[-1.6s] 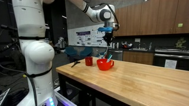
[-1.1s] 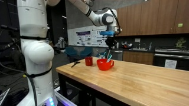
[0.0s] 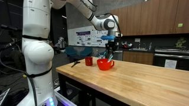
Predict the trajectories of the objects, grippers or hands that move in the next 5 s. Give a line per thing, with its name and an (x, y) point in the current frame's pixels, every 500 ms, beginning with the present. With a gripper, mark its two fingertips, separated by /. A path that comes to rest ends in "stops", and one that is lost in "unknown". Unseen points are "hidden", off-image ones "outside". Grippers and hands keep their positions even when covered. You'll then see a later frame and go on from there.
light blue marker: (104, 55) (104, 55) (104, 55) (104, 55) (104, 55) (104, 55) (105, 54) (105, 53) (107, 49) (109, 47) (111, 48)
gripper: (112, 55)/(109, 54) (112, 51)/(106, 49) (109, 51)/(103, 49) (110, 51)/(103, 50) (109, 53)/(103, 52) (108, 55)/(104, 54) (106, 55)/(105, 54) (106, 53)/(105, 53) (107, 47)/(106, 47) (111, 44)/(110, 43) (114, 44)/(113, 44)

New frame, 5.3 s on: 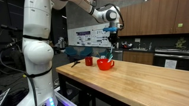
light blue marker: (112, 48) (111, 48) (111, 48) (110, 48) (109, 50) (108, 52) (108, 55) (109, 58) stops
gripper: (113, 46)/(112, 46) (112, 49)/(111, 48) (112, 49)/(111, 49) (112, 47)/(111, 47) (110, 48)/(110, 48) (110, 50)/(109, 50) (110, 53)/(109, 53) (110, 55)/(108, 54) (112, 54)/(106, 52) (110, 53)/(104, 50) (108, 53)/(102, 50)

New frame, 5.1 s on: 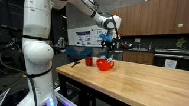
gripper: (108, 54)/(102, 50) (106, 55)/(102, 52) (104, 54)/(104, 54) (105, 55)/(102, 54) (107, 56)/(101, 52) (108, 56)/(102, 52) (107, 56)/(102, 53) (106, 56)/(104, 55) (105, 53)/(105, 52) (107, 46)/(107, 46) (109, 45)/(107, 45)

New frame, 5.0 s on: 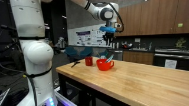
green pen: (105, 56) (105, 56) (105, 56) (105, 56) (105, 55) (104, 55) (106, 52) (107, 51) (108, 50) (106, 53) (107, 56)
gripper: (109, 45)/(107, 45) (109, 51)/(104, 49) (110, 53)/(103, 50) (109, 55)/(102, 52) (106, 56)/(104, 55) (105, 54)/(105, 54) (107, 48)/(107, 48) (110, 44)/(110, 44) (111, 45)/(110, 45) (108, 49)/(107, 48) (109, 52)/(108, 51)

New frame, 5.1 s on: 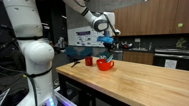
gripper: (109, 52)/(108, 52) (110, 55)/(108, 55) (111, 54)/(105, 52) (112, 51)/(105, 48) (110, 49)/(103, 46) (105, 52)/(99, 49) (104, 54)/(98, 50) (103, 56)/(99, 51) (104, 57)/(100, 52) (103, 57)/(101, 54) (102, 56)/(102, 56)

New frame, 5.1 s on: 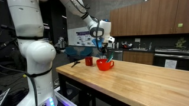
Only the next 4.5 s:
dark grey pen: (100, 56) (100, 56) (100, 56) (100, 56) (100, 56) (100, 56) (101, 54) (102, 52) (100, 50) (100, 50)
yellow pencil: (100, 56) (100, 56) (100, 56) (100, 56) (100, 56) (100, 56) (102, 55) stops
gripper: (102, 56)/(102, 56) (104, 55)/(103, 54) (105, 57)/(102, 53) (104, 58)/(100, 53) (102, 57)/(99, 54) (101, 56)/(100, 55) (101, 54)/(101, 53) (103, 50)/(102, 49) (101, 45)/(100, 45) (100, 46)/(100, 45)

